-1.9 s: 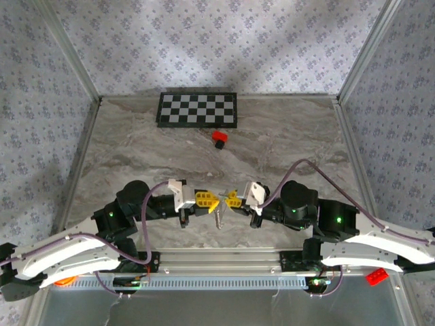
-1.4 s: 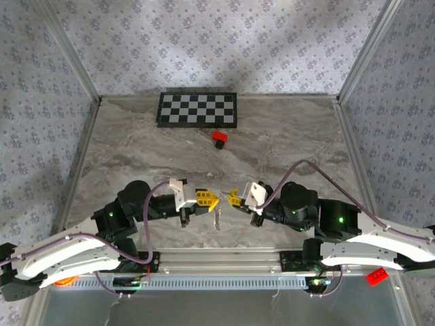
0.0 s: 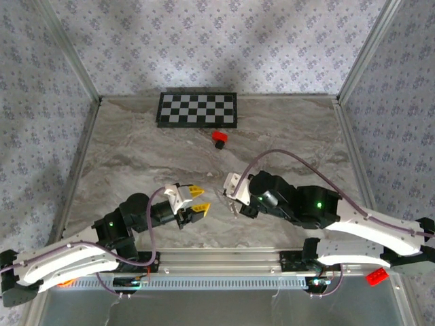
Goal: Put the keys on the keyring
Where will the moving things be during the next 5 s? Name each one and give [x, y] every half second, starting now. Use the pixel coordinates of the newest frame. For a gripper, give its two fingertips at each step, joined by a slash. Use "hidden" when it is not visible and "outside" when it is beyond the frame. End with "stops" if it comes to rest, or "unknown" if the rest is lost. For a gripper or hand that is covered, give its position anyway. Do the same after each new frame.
metal keyring plate with small rings: [227, 202] [227, 190] [226, 177] [226, 170] [222, 168] [216, 162] [215, 164] [218, 168] [220, 172] [220, 176] [220, 182]
robot's left gripper: [203, 191]/[209, 202] [192, 185]/[204, 204] [188, 184]/[204, 207] [186, 183]/[204, 205] [184, 183]/[202, 205] [184, 183]/[202, 205] [183, 183]/[201, 205] [183, 182]/[202, 204] [185, 182]/[203, 203] stops
robot's right gripper: [231, 191]/[231, 190] [235, 183]/[235, 183] [236, 173]/[236, 172] [233, 163]/[233, 163] [228, 157]/[228, 157] [221, 148]/[221, 148] [220, 152]/[220, 152] [228, 162]/[228, 161] [234, 170]/[234, 170] [237, 177]/[237, 177] [235, 188]/[236, 187]

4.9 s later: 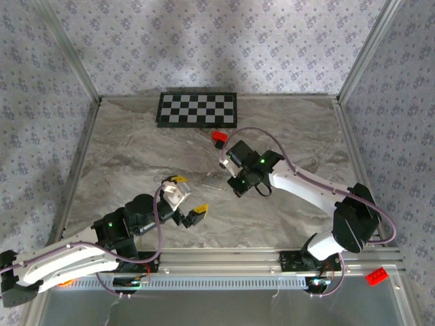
metal keyring plate with small rings: [220, 181] [220, 185] [220, 188] stops
robot's left gripper: [187, 181]/[206, 203] [187, 181]/[206, 203] [186, 181]/[205, 202] [186, 180]/[204, 202] [185, 180]/[204, 202] [186, 180]/[204, 202] [184, 180]/[203, 202] [182, 181]/[201, 202] [176, 179]/[196, 199] [149, 177]/[175, 189] [123, 181]/[153, 183]
robot's right gripper: [235, 185]/[235, 185] [236, 195]/[236, 195] [236, 202]/[236, 202] [238, 207]/[238, 207] [240, 210]/[240, 210] [242, 213]/[242, 212] [244, 213]/[244, 213] [246, 215]/[246, 215] [244, 215]/[250, 211] [248, 196]/[266, 187] [270, 182]/[296, 177]

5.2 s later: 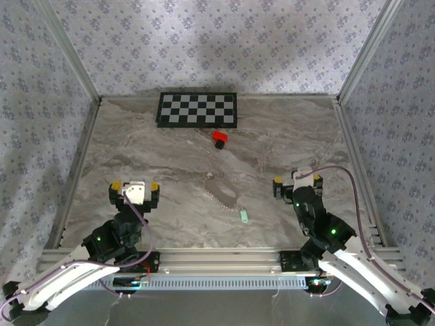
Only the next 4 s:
robot's left gripper: [121, 181]/[150, 182] [112, 184]/[139, 181] [112, 184]/[139, 180] [110, 180]/[136, 174] [111, 171]/[136, 165] [115, 162]/[140, 158] stops
robot's right gripper: [279, 178]/[307, 175] [297, 175]/[324, 178] [303, 179]/[329, 185] [299, 173]/[323, 179] [296, 160]/[320, 164] [299, 154]/[323, 159] stops

